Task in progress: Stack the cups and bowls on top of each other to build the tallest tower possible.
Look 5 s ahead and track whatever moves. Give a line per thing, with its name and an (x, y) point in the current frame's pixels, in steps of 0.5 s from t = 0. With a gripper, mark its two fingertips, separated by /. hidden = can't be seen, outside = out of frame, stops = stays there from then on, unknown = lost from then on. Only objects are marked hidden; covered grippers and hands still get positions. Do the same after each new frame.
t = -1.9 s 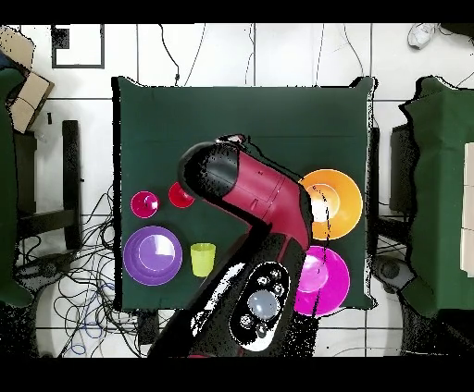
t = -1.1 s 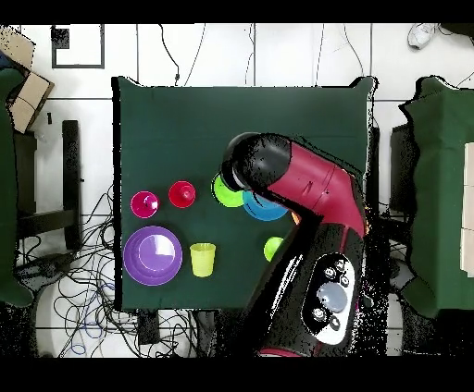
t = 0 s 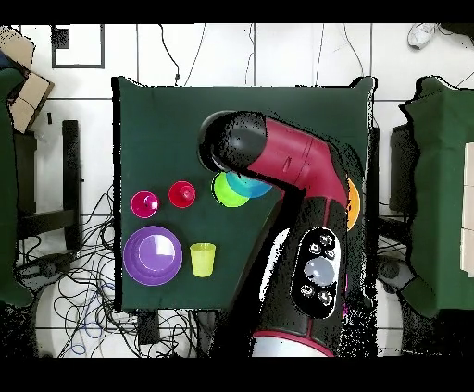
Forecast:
blue bowl: (250, 173) (247, 158) (247, 154) (247, 152) (247, 152) (244, 152) (238, 151) (231, 151) (230, 155) (231, 161) (232, 165)
gripper: (248, 149)/(248, 149) (245, 134)/(245, 134) (246, 130)/(246, 130) (246, 128)/(246, 128) (245, 128)/(245, 128) (243, 128)/(243, 128) (237, 128)/(237, 128) (228, 129)/(228, 129) (227, 133)/(227, 133) (228, 139)/(228, 139) (229, 143)/(229, 143)

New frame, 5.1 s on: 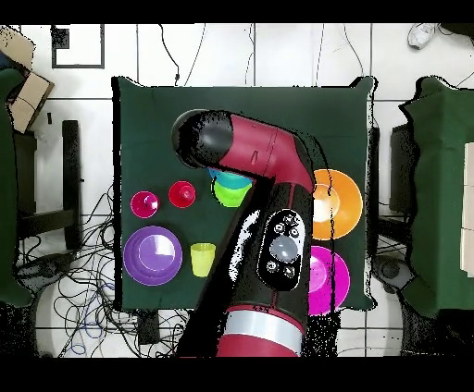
gripper: (229, 143)/(229, 143) (230, 143)/(230, 143) (231, 142)/(231, 142) (231, 145)/(231, 145) (232, 147)/(232, 147) (229, 149)/(229, 149) (228, 151)/(228, 151) (231, 151)/(231, 151) stops

